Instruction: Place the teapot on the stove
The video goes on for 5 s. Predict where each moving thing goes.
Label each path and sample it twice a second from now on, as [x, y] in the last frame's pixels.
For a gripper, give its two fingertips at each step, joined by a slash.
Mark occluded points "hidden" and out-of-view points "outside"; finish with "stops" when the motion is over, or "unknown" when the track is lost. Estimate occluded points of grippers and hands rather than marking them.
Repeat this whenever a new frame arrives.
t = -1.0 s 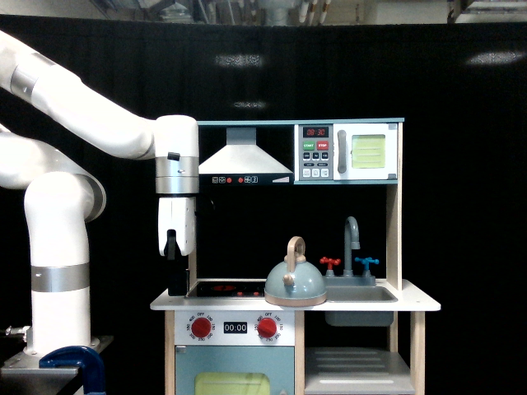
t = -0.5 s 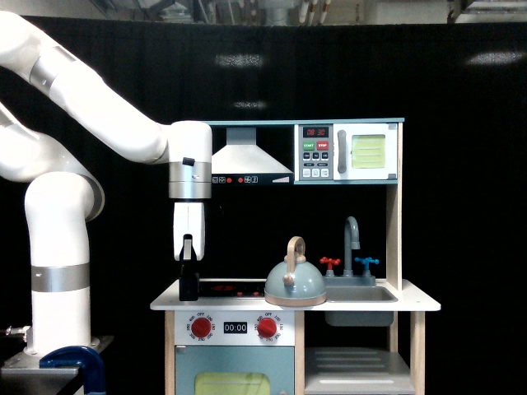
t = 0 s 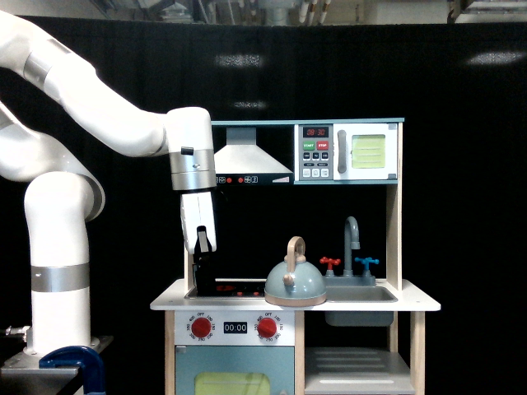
gripper: [201, 281]/[209, 292] [211, 260]/[233, 270] [223, 244]/[255, 253] [244, 240]/[285, 251] [254, 239]/[297, 250] [251, 239]/[294, 248] [253, 237]/[295, 247] [260, 240]/[302, 251] [271, 239]/[311, 249] [288, 248]/[296, 250] [292, 249]/[292, 249]

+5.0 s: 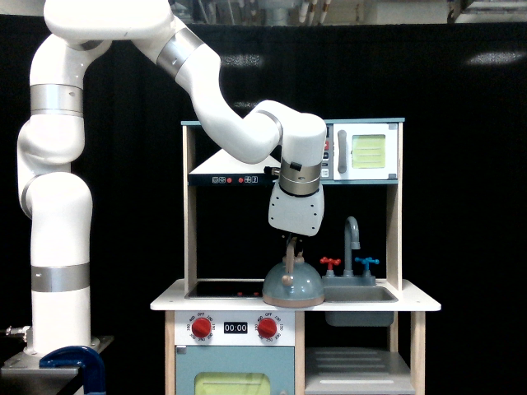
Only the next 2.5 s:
blue-gray teapot: [293, 277] [259, 270] [225, 263] [230, 267] stops
gripper: [292, 249]/[292, 249] [252, 240]/[252, 240] [232, 239]/[232, 239] [214, 233]/[241, 240] [205, 221]/[240, 230] [203, 207]/[240, 216]

